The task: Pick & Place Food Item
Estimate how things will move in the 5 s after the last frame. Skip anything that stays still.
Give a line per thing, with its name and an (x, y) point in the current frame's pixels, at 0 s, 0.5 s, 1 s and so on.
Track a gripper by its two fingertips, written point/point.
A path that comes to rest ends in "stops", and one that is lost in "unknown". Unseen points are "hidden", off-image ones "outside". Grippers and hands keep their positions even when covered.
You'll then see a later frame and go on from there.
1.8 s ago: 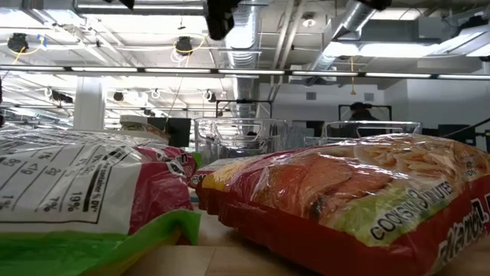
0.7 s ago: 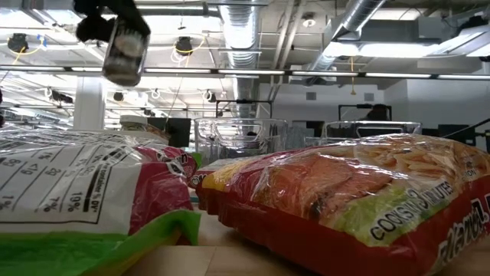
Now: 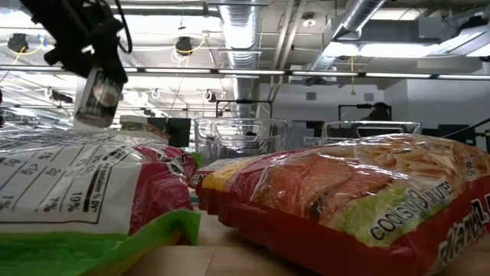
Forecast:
small food can: (101, 95) (107, 117) (101, 138) (99, 143) stops
robot's left gripper: (111, 86)/(127, 82) (111, 103)/(129, 100) (108, 121)/(126, 118) (107, 125)/(126, 122) (105, 129)/(125, 125) (106, 122)/(125, 115) (109, 115)/(126, 104) (122, 95)/(138, 75) (152, 35)/outside outside outside

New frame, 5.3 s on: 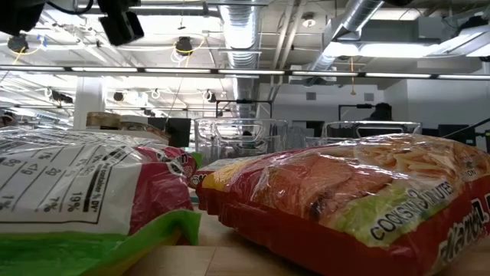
robot's right gripper: outside outside/(360, 27) (346, 43)/(373, 76) (350, 47)/(376, 84) (341, 42)/(372, 85) (327, 122)/(359, 155) (332, 131)/(347, 151) (356, 149)/(367, 167) (378, 132)/(388, 152) (360, 76)/(366, 99) (340, 102)/(345, 130)

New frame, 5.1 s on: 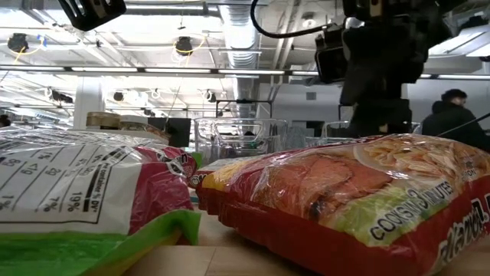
red roast beef ramen packet: (355, 201) (356, 201) (357, 202) (358, 202) (360, 204) (363, 208) stops
robot's right gripper: (342, 104)/(348, 132) (335, 136)/(343, 164) (343, 149)/(355, 178) (336, 144)/(347, 173) (333, 160)/(346, 188) (326, 168)/(341, 202) (323, 163)/(337, 198) (333, 158)/(345, 195) (335, 154)/(347, 191) (349, 164)/(358, 192) (353, 177)/(354, 179)

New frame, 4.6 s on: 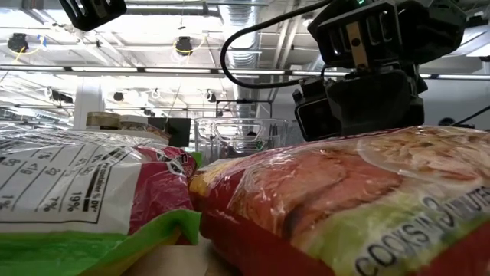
red roast beef ramen packet: (367, 206) (367, 208) (367, 209) (349, 194) (323, 134) (317, 64) (324, 55) (338, 85) (349, 110) (351, 123) (356, 136)
pink and green ramen packet: (80, 198) (80, 198) (80, 198) (65, 194) stops
robot's right gripper: (350, 167)/(357, 189) (352, 177)/(352, 178) (345, 171)/(345, 171) (318, 137)/(318, 137) (307, 61)/(307, 61) outside (329, 15)/(329, 15) (349, 58)/(349, 58) (343, 77)/(343, 77) (340, 89)/(340, 89) (341, 100)/(341, 100)

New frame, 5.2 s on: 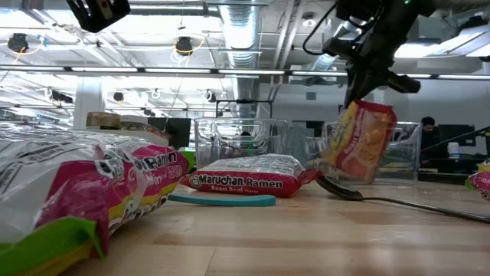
red roast beef ramen packet: (359, 142) (367, 149) (368, 152) (369, 154) (367, 158) (363, 162) (362, 166) (375, 169) stops
clear plastic bin: (371, 153) (371, 153) (367, 153) (363, 153) (361, 153) (359, 153) (359, 153) (373, 153) (378, 153) stops
robot's right gripper: (345, 108)/(345, 108) (355, 123)/(355, 123) (374, 129)/(374, 129) (381, 136)/(381, 136) (370, 151)/(370, 151) (368, 150)/(369, 150) (373, 149)/(381, 149) (392, 146)/(398, 146) (394, 146)/(400, 146) (380, 117)/(386, 117) (367, 53)/(372, 56)

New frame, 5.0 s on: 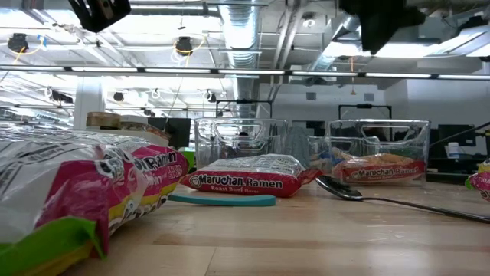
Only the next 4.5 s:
pink and green ramen packet: (63, 194) (63, 194) (63, 194) (63, 194) (63, 194) (63, 194) (63, 194) (64, 193) (65, 189) (71, 188)
robot's left gripper: outside outside outside (34, 50)/(25, 40) (34, 71)/(12, 58) (50, 119)/outside (64, 159)/outside (63, 172)/outside (54, 169)/(8, 170) (42, 166)/(26, 166)
robot's right gripper: (367, 53)/(372, 56) outside outside outside/(450, 3) (433, 1)/(438, 12) outside/(432, 8) outside/(430, 5) outside/(429, 5) stops

